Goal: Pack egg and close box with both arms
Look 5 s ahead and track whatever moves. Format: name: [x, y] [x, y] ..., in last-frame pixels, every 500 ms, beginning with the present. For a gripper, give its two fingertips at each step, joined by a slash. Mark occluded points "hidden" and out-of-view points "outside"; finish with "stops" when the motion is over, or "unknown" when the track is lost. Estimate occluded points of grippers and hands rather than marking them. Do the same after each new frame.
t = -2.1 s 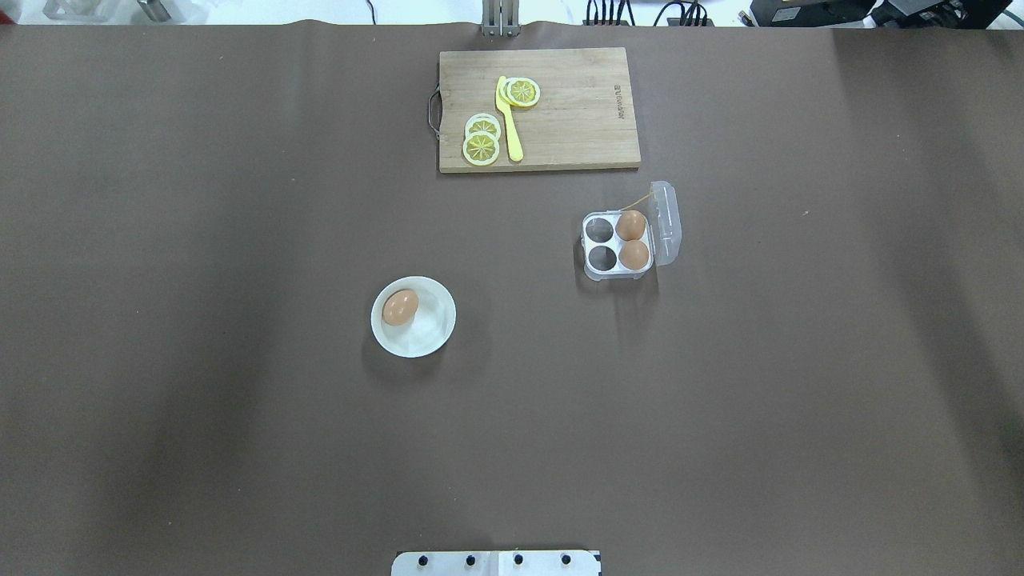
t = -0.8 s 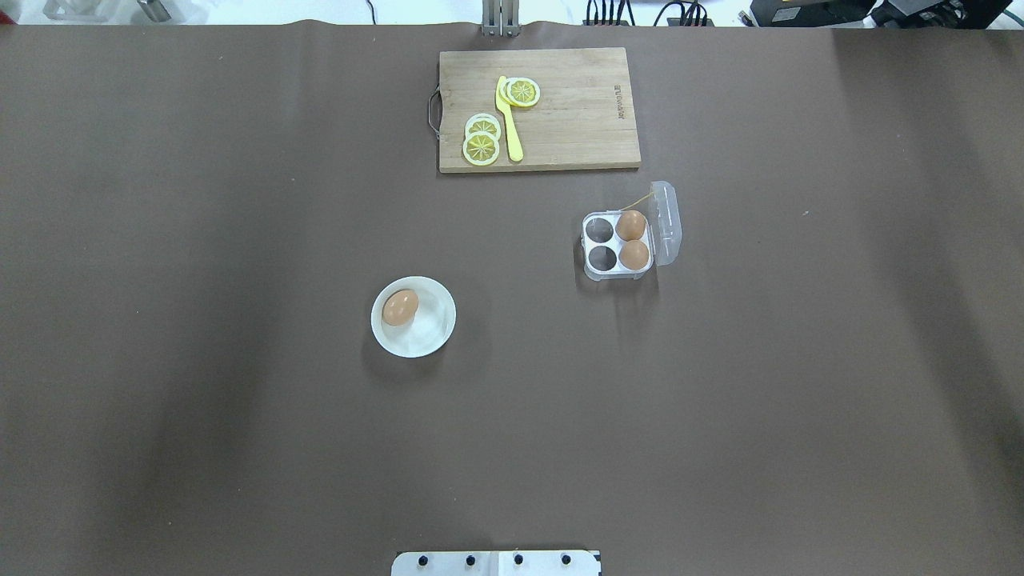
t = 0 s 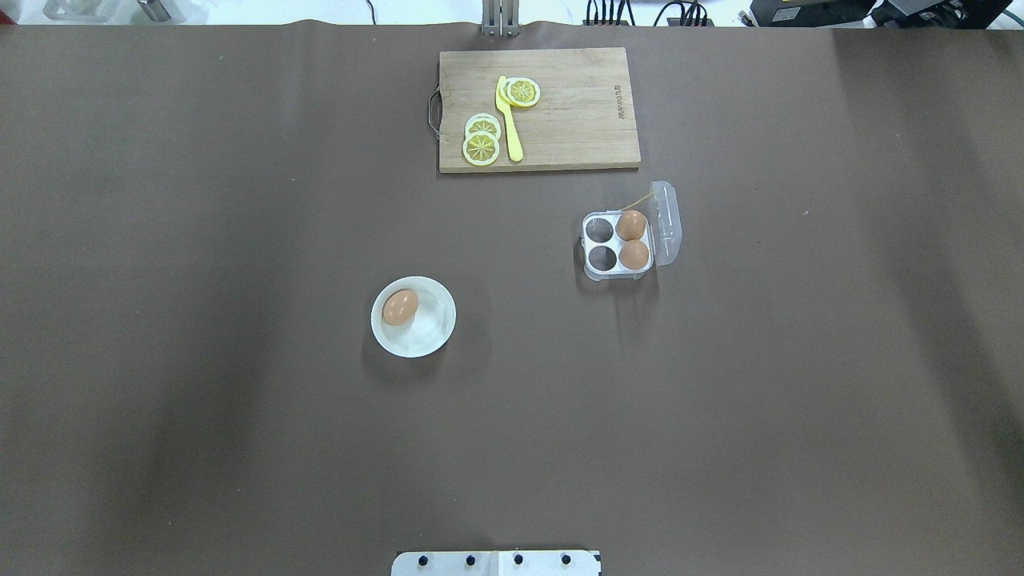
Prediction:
robot's left gripper: outside outside outside [106, 184]/[167, 202] [300, 256]/[348, 281] [352, 286]/[385, 310] [378, 293]/[406, 315] [385, 294]/[412, 316] [392, 301]/[418, 322] stops

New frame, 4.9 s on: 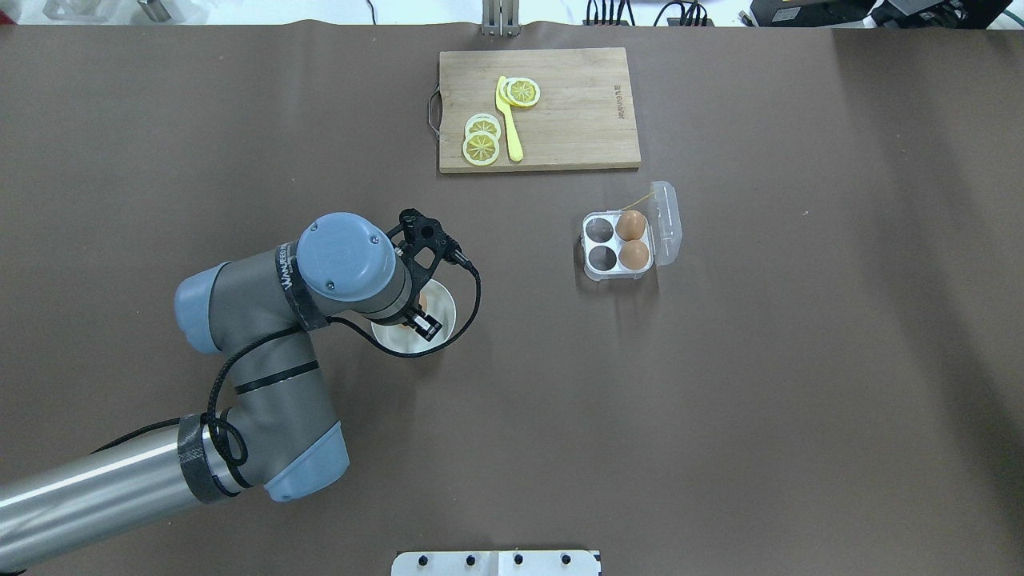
brown egg: [410, 306] [414, 298] [426, 270] [450, 247] [517, 216] [560, 196] [583, 198] [594, 203] [605, 220] [617, 240] [620, 236]
robot's left gripper: [397, 304]/[420, 323] [403, 298]/[424, 315] [409, 267]/[433, 286] [440, 235]/[465, 253] [503, 219]/[530, 231] [550, 194]/[579, 204] [565, 203]/[591, 215] [582, 206]/[608, 219] [584, 227]/[608, 240] [602, 242]/[626, 255] [608, 240]/[631, 254]
robot's right gripper: outside outside outside outside outside outside outside [1005, 222]/outside stops

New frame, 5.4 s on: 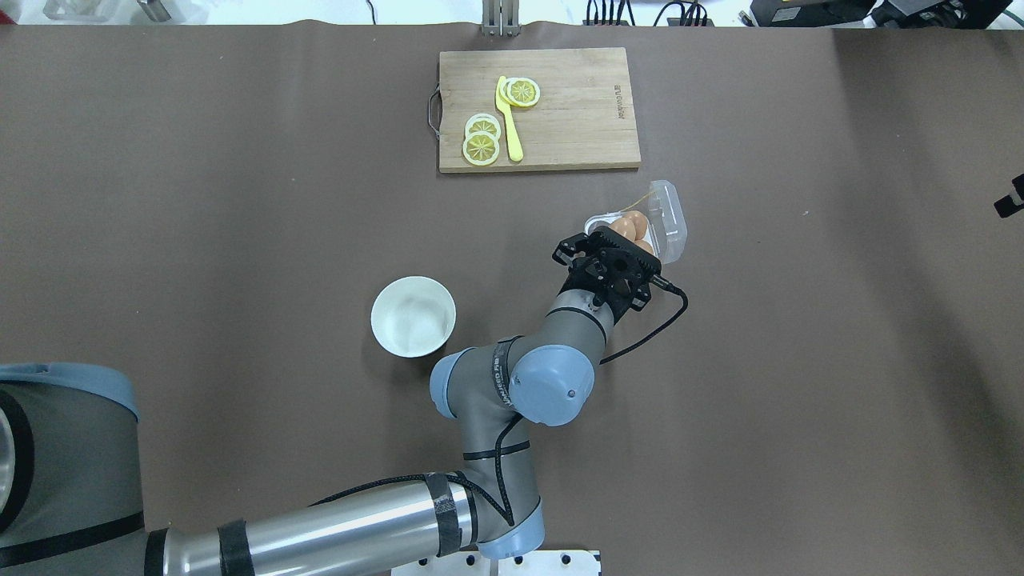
brown egg: [622, 232] [619, 235] [615, 238] [613, 240] hidden [606, 259] stops
robot's left gripper: [607, 234]/[630, 248] [598, 236]/[621, 251] [601, 237]/[625, 252] [602, 238]/[629, 255] [598, 218]/[651, 252] [482, 96]/[535, 123] [239, 69]/[300, 77] [78, 107]/[147, 116] outside/[11, 85] outside outside
robot's right gripper: [1000, 215]/outside [1000, 214]/outside [999, 213]/outside [999, 213]/outside [998, 212]/outside [984, 183]/outside [900, 150]/[963, 150] [793, 181]/[854, 179] [767, 221]/[774, 220] [707, 234]/[707, 234] [658, 233]/[658, 233]

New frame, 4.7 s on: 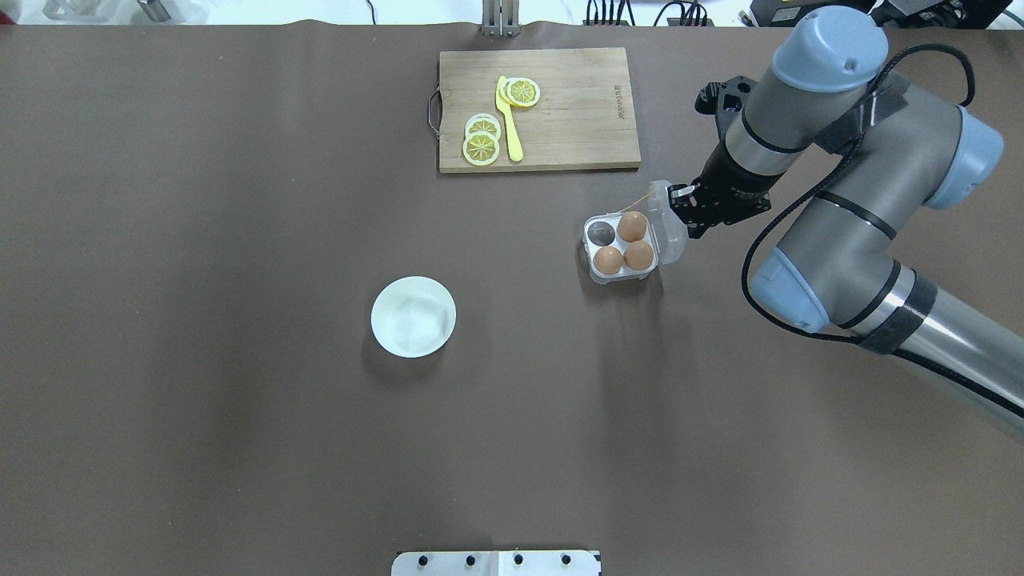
robot's right gripper: [692, 237]/[692, 237] [642, 230]/[642, 230] [673, 186]/[673, 186] [876, 127]/[876, 127] outside outside outside outside outside stops

